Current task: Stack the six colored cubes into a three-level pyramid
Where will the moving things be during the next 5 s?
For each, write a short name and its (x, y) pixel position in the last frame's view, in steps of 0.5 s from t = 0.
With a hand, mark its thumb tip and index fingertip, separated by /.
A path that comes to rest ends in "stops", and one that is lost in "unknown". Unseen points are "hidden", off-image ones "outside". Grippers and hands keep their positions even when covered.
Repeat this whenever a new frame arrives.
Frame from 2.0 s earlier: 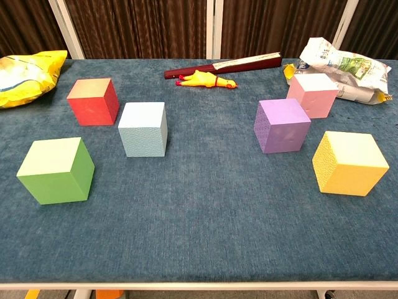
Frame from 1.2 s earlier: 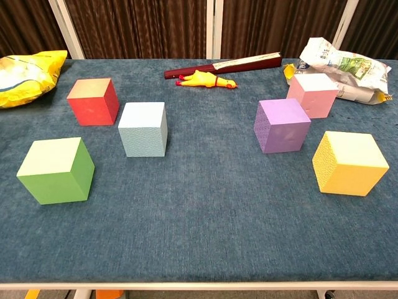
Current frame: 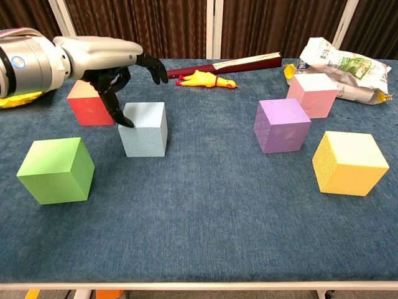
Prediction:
light blue cube: (144, 128) (146, 128) (144, 128) (142, 130) (170, 124) (189, 122) stops
left robot hand: (133, 126)/(167, 82) (139, 128)/(167, 97) (136, 141)/(170, 98) (141, 142)/(164, 107) (171, 136)/(191, 100) (189, 134)/(210, 99) (188, 137)/(210, 103) (182, 127)/(210, 86) (129, 92)/(150, 50) (103, 102)/(123, 63) (91, 112)/(110, 80)

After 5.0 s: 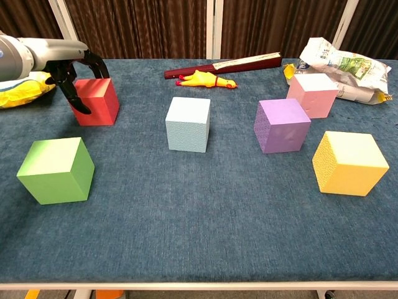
red cube: (94, 102) (97, 106) (130, 112) (147, 118) (152, 121) stops
left robot hand: (90, 113)/(109, 81) (98, 111)/(112, 84) (131, 117)/(147, 88) (151, 124)/(165, 95) (157, 127)/(170, 98) (159, 129)/(171, 100) (160, 130)/(172, 101) (160, 131)/(174, 99) (155, 134)/(180, 87) (158, 129)/(184, 77) (162, 127)/(188, 75)

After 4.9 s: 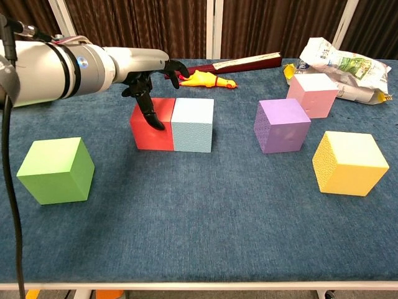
green cube: (58, 170) (58, 170) (58, 170) (58, 170) (58, 170) (58, 170) (57, 164) (47, 125) (48, 126) stops
purple cube: (281, 125) (281, 125) (281, 125) (281, 125) (281, 125) (281, 125) (281, 125) (281, 125) (281, 125) (281, 125) (271, 122)
left robot hand: (164, 128)/(188, 77) (157, 125)/(185, 70) (75, 98)/(106, 42) (49, 154)/(101, 92) (44, 177)/(101, 106) (53, 191)/(105, 120) (62, 176)/(84, 137) (52, 133)/(68, 99) (52, 134)/(69, 100) stops
right robot hand: outside outside outside outside outside outside outside (397, 100)/(375, 41) (326, 115)/(295, 56) (291, 127)/(260, 72) (275, 127)/(251, 84)

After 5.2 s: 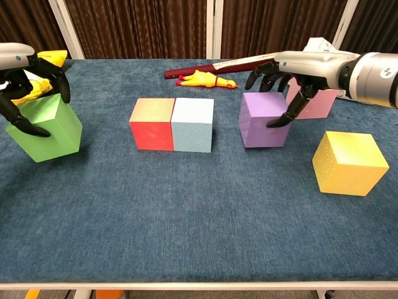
green cube: (45, 128) (43, 127) (41, 127) (41, 128) (40, 130) (39, 132) (33, 117) (63, 93) (119, 71) (150, 80) (159, 86)
purple cube: (265, 120) (244, 122) (235, 123) (232, 122) (232, 122) (229, 123) stops
left robot hand: (49, 135)/(67, 103) (47, 134)/(64, 102) (45, 134)/(62, 102) (45, 136)/(61, 104) (44, 138)/(61, 106) (43, 139)/(60, 107) (35, 123)/(53, 90) (66, 98)/(85, 65) (126, 75)/(145, 43) (159, 87)/(177, 58) (168, 95)/(185, 67)
right robot hand: (267, 125)/(247, 88) (244, 128)/(226, 91) (235, 129)/(218, 93) (231, 128)/(215, 92) (231, 129)/(214, 93) (228, 128)/(209, 83) (254, 109)/(232, 53) outside outside outside outside

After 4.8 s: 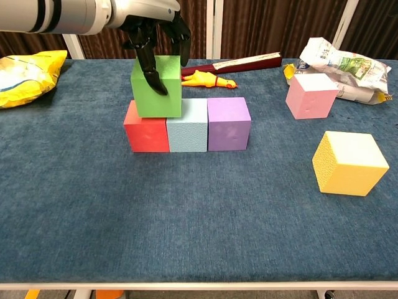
green cube: (157, 85) (160, 88) (162, 90) (164, 91) stops
left robot hand: (167, 94)/(184, 66) (169, 96)/(187, 68) (171, 98)/(190, 69) (171, 98)/(194, 65) (171, 102)/(195, 66) (172, 99)/(202, 51) (176, 92)/(208, 39) (175, 93)/(209, 39) (118, 62)/(144, 10) (51, 68)/(73, 16) (23, 87)/(46, 36)
right robot hand: outside outside outside outside outside outside outside outside outside (385, 83)/(360, 20) (353, 92)/(326, 36)

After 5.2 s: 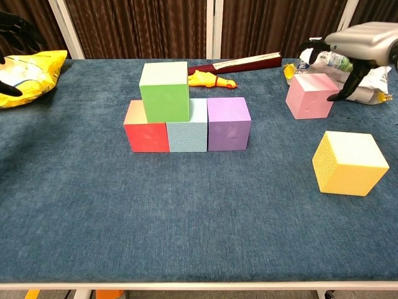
pink cube: (312, 95) (312, 96) (314, 90) (306, 78) (262, 68) (229, 77) (220, 85) (218, 87) (218, 89) (215, 91) (214, 91)
left robot hand: (21, 94)/(45, 44) (16, 96)/(39, 46) (10, 93)/(32, 43) (4, 90)/(26, 39) (1, 89)/(23, 36) (0, 89)/(21, 38) (0, 90)/(20, 38) (0, 90)/(19, 38) (0, 90)/(18, 38) stops
right robot hand: (328, 99)/(300, 48) (319, 106)/(291, 58) (317, 96)/(290, 49) (310, 76)/(282, 31) (266, 61)/(231, 16) (227, 73)/(194, 29) (216, 82)/(184, 36) (213, 85)/(181, 38) (213, 90)/(180, 40) (210, 91)/(178, 37) (210, 88)/(177, 33)

